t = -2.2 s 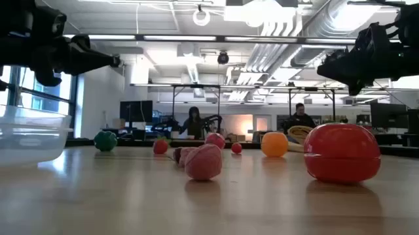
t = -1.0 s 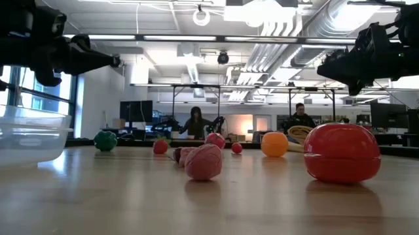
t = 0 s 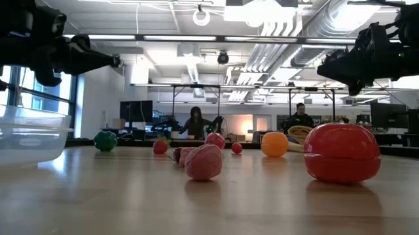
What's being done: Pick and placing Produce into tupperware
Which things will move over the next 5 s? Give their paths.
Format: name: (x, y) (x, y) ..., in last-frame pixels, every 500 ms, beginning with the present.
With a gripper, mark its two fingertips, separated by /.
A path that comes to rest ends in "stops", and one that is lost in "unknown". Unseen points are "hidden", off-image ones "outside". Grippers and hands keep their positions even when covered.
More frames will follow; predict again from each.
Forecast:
clear plastic tupperware: (5, 135) (5, 135) (5, 135) (5, 135) (5, 135) (5, 135) (5, 135) (21, 135) (65, 137) (101, 138) (113, 138)
robot's left gripper: (114, 62)/(114, 62) (115, 60)/(115, 60) (115, 53)/(115, 53) (106, 11)/(106, 11) (92, 27)/(92, 27) (73, 37)/(73, 37) outside (35, 154)/(35, 154) (119, 149)/(119, 149) (159, 138)/(158, 138) (131, 153)/(131, 153)
robot's right gripper: (317, 72)/(317, 74) (317, 72)/(317, 74) (317, 71)/(317, 74) (335, 9)/(332, 12) (310, 15)/(309, 19) (298, 4)/(296, 9) (299, 6)/(297, 10) (301, 9)/(298, 14) (299, 11)/(297, 16) stops

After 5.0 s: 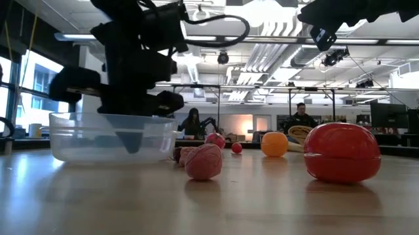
clear plastic tupperware: (113, 138) (105, 138) (82, 138) (116, 137) (113, 138) stops
robot's left gripper: (131, 153)/(131, 153) (58, 159)/(58, 159) (10, 162)/(10, 162) (76, 157)/(76, 157) (84, 143)/(84, 143) (122, 98)/(122, 98) (130, 24)/(130, 24) (112, 38)/(112, 38) stops
robot's right gripper: (300, 14)/(298, 18) (301, 15)/(298, 19) (301, 17)/(299, 21) (301, 17)/(299, 21) (302, 19)/(300, 23) (301, 19)/(299, 23) (301, 19)/(299, 23) (294, 23)/(293, 27) (281, 9)/(282, 15) (262, 52)/(268, 56) (254, 88)/(261, 89)

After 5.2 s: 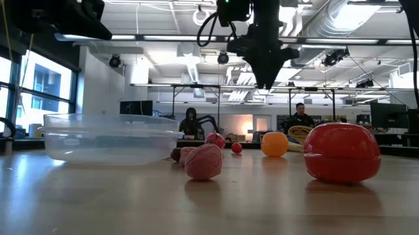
robot's left gripper: (111, 38)/(111, 38) (95, 13)/(95, 13) outside (78, 32)/(78, 32) (78, 36)/(78, 36) stops
robot's right gripper: (262, 90)/(268, 90) (262, 90)/(268, 90) (270, 88)/(276, 87) (271, 76)/(276, 76) (263, 75)/(269, 76) (262, 73)/(270, 73) (269, 74)/(277, 74) (267, 112)/(276, 112) (266, 129)/(275, 130) (264, 127)/(284, 128) (263, 127)/(284, 128)

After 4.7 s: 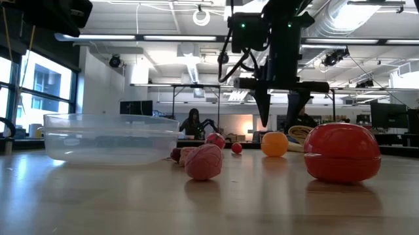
toy orange: (274, 144) (274, 144) (274, 144) (274, 144) (275, 144) (276, 144) (275, 144) (263, 127) (236, 85) (200, 47) (179, 55)
robot's right gripper: (265, 128)/(286, 128) (263, 131)/(285, 131) (261, 141)/(283, 140) (258, 142)/(287, 140) (257, 150)/(287, 147) (258, 150)/(287, 149) (261, 150)/(285, 149) (257, 136)/(279, 136) (227, 87)/(243, 92) (179, 22)/(188, 41) (162, 38)/(170, 56)

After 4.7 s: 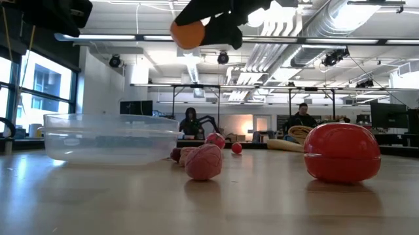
toy orange: (188, 33) (173, 69) (158, 105) (143, 140) stops
red toy tomato: (342, 153) (342, 153) (342, 153) (342, 153) (342, 153) (342, 153) (342, 153) (342, 153) (340, 153) (334, 150) (339, 153)
robot's right gripper: (177, 26)/(186, 43) (141, 51)/(150, 67) (127, 136)/(137, 137) (135, 144)/(144, 141) (133, 143)/(144, 140) (131, 123)/(142, 122) (198, 70)/(206, 78) (285, 71)/(295, 79) (312, 101)/(326, 110) (329, 135)/(340, 138) (320, 143)/(331, 145)

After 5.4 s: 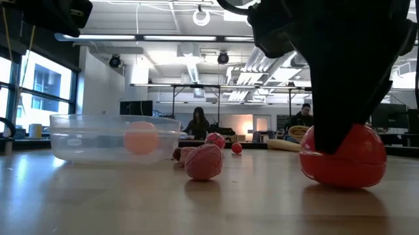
toy orange: (141, 138) (141, 138) (141, 138) (141, 138) (141, 138) (141, 138) (141, 138) (141, 138) (139, 138) (131, 138) (124, 138)
red toy tomato: (343, 155) (344, 155) (344, 155) (344, 155) (334, 149) (318, 117) (253, 99) (188, 81) (149, 80) (148, 104) (148, 129)
robot's right gripper: (325, 152)/(336, 154) (332, 165)/(341, 163) (334, 165)/(341, 163) (335, 165)/(341, 164) (329, 164)/(334, 161) (307, 120)/(316, 125) (212, 57)/(225, 72) (161, 43)/(173, 63) (131, 81)/(144, 95) (131, 127)/(144, 132) (138, 133)/(150, 136)

